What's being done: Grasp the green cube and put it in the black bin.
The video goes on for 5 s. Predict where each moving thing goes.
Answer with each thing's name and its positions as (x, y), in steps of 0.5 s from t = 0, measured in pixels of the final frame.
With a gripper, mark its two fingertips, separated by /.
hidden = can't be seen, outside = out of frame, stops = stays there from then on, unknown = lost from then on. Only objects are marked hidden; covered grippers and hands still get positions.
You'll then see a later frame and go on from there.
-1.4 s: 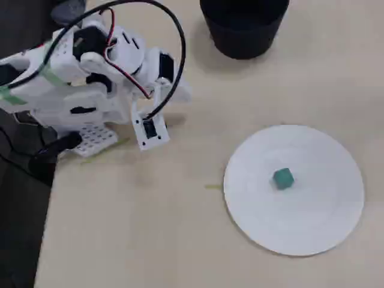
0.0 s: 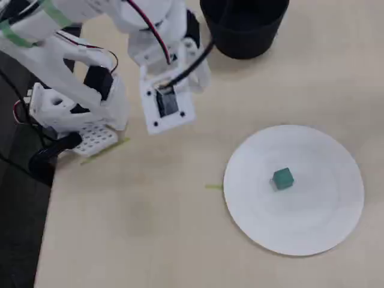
green cube: (283, 179) (283, 179) (283, 179) (283, 179) (282, 179) (281, 176) (291, 155) hidden hidden hidden hidden
white robot gripper: (199, 92)/(205, 88) (228, 122)/(244, 114) (257, 152)/(284, 141) (274, 173)/(306, 162) (271, 180)/(299, 173) (272, 179)/(291, 174) (274, 129)/(294, 123) (246, 7)/(259, 0) (242, 5)/(255, 0) (250, 11)/(264, 4) (216, 29)/(224, 23)

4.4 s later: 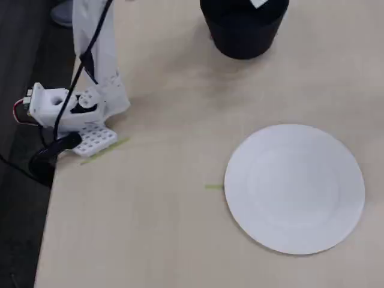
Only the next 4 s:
white robot gripper: (257, 8)/(272, 0) (223, 26)/(232, 19) (188, 44)/(191, 38) (193, 94)/(194, 89) (185, 105)/(187, 101) stops

